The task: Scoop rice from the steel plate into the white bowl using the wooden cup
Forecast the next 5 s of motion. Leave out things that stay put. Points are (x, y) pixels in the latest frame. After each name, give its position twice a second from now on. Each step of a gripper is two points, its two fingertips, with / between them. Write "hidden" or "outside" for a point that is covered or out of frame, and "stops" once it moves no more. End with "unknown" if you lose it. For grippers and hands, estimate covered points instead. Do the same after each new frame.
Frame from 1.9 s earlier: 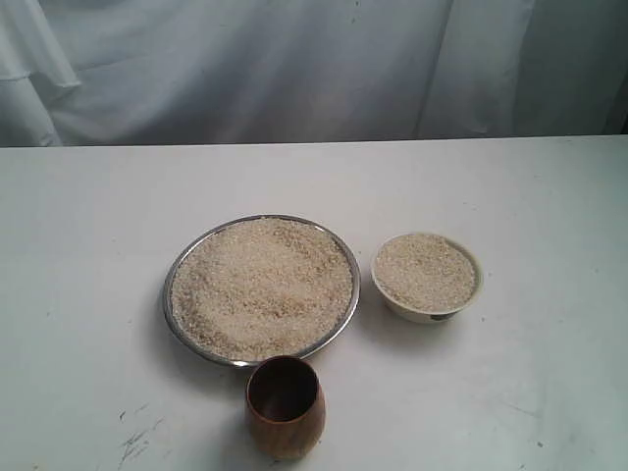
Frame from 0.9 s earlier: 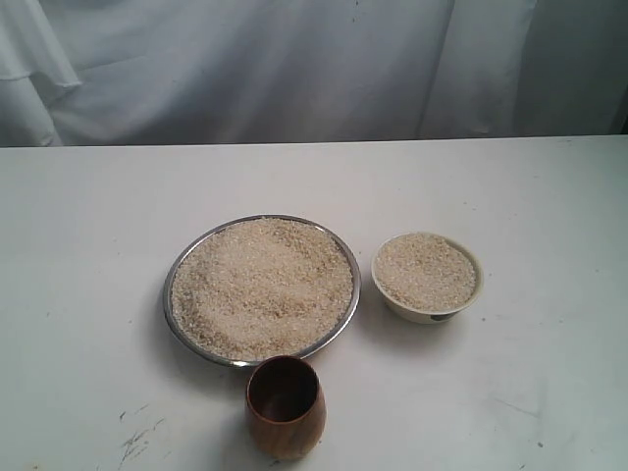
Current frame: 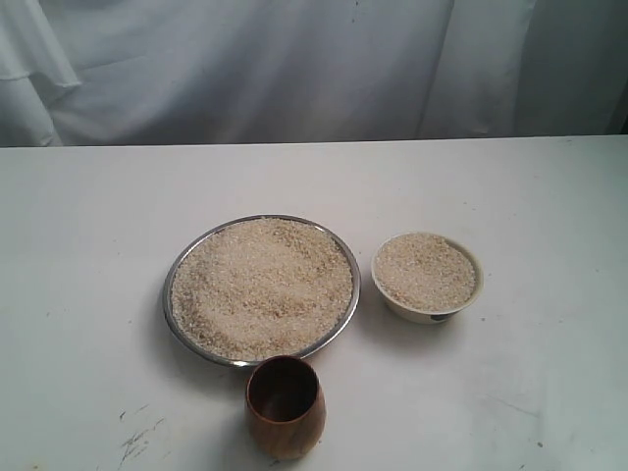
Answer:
wooden cup: (286, 407) (286, 407) (286, 407) (286, 407) (286, 407) (286, 407) (286, 407) (292, 402) (282, 374) (297, 256) (316, 212)
robot's right gripper: outside outside (479, 282)/(479, 282) (361, 388)/(374, 365) (271, 400)/(347, 325) (249, 410)/(327, 344) (249, 426)/(324, 362) (261, 429)/(324, 374) (256, 429)/(316, 376) (270, 284)/(322, 227) (300, 222)/(345, 174)

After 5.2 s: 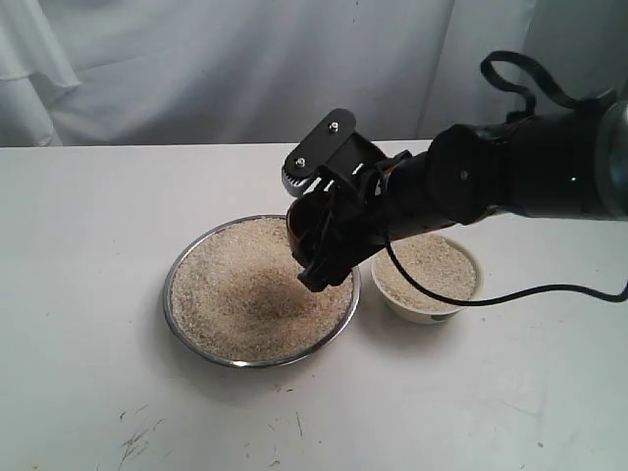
wooden cup: (320, 230) (321, 253) (311, 256) (308, 238) (322, 219) (323, 225) (313, 245) (306, 261) stops
robot's right gripper: (304, 254)/(344, 206) (305, 280)/(345, 233) (302, 288)/(324, 227) (296, 257)/(332, 198) (311, 237)/(352, 183) (315, 263)/(348, 206) (304, 265)/(334, 207) (285, 263)/(329, 209) (295, 210)/(336, 160) (373, 183)/(373, 183) (363, 234)/(363, 234)

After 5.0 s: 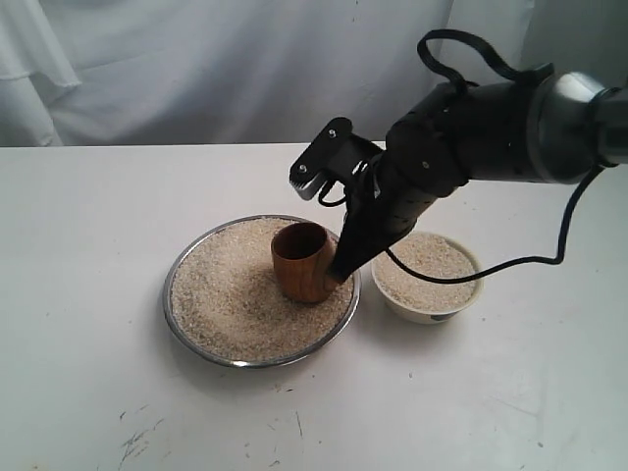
wooden cup: (305, 263) (300, 265) (291, 268) (289, 272) stops
robot's right gripper: (363, 234)/(363, 234) (334, 238)/(334, 238) (298, 235)/(298, 235) (281, 237)/(281, 237) (358, 196)/(358, 196) (406, 172)/(406, 172) (417, 155)/(417, 155) (398, 184)/(398, 184) (359, 214)/(359, 214) (323, 210)/(323, 210) (323, 261)/(329, 204)

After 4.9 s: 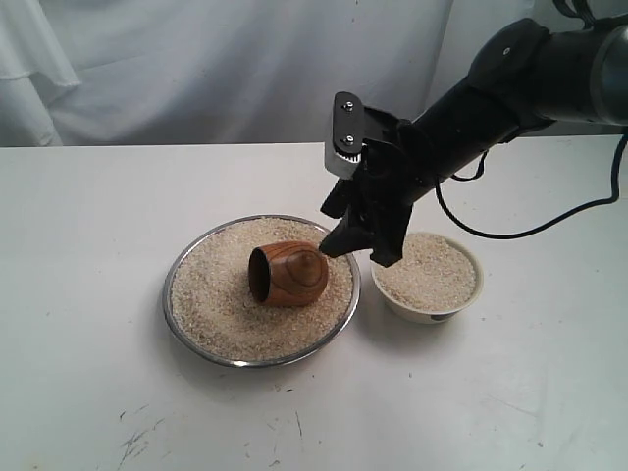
wooden cup: (289, 274) (289, 274) (289, 274) (289, 274) (289, 274) (289, 274) (289, 273) (288, 272) (286, 270) (284, 257) (285, 222)
robot's right gripper: (328, 249)/(329, 215) (289, 241)/(314, 180) (322, 281)/(322, 208) (300, 303)/(292, 230) (301, 311)/(293, 240) (298, 311)/(294, 240) (294, 327)/(293, 258) (289, 322)/(290, 253) (289, 313)/(290, 262) (286, 300)/(289, 248) (296, 271)/(303, 219)

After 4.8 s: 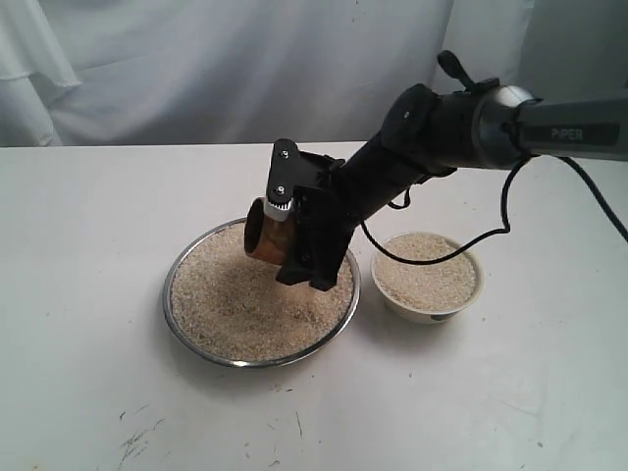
wooden cup: (282, 235) (289, 204) (301, 219) (298, 246) (294, 262) (288, 273) (278, 280) (270, 284) (269, 277) (268, 270) (267, 268)
robot's right gripper: (285, 278)/(291, 225) (300, 235)/(314, 181) (335, 240)/(325, 181) (327, 240)/(302, 186) (329, 251)/(297, 203) (320, 256)/(287, 210) (307, 268)/(275, 220) (294, 282)/(264, 233) (299, 282)/(274, 231) (290, 289)/(271, 235) (284, 290)/(266, 237)

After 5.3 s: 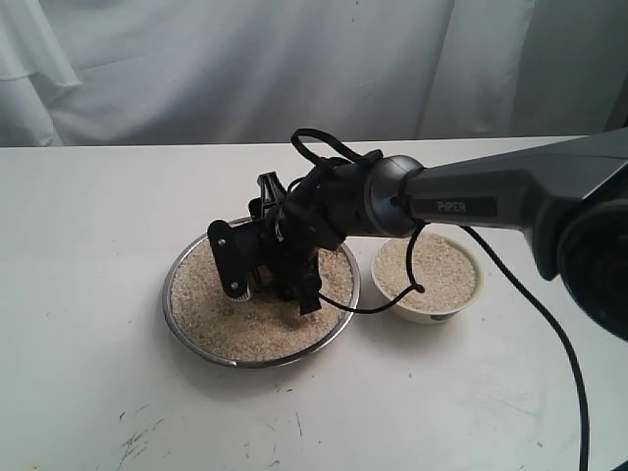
wooden cup: (265, 267) (262, 265) (259, 266) (262, 268) (261, 255) (262, 237) (268, 212) (281, 170) (290, 126) (325, 93) (377, 89)
robot's right gripper: (283, 291)/(265, 237) (277, 298)/(266, 243) (273, 302)/(268, 247) (271, 302)/(270, 248) (264, 294)/(269, 241) (257, 277)/(264, 227) (248, 262)/(255, 214) (263, 209)/(270, 163) (268, 172)/(276, 127) (300, 144)/(309, 101) (343, 152)/(353, 107)

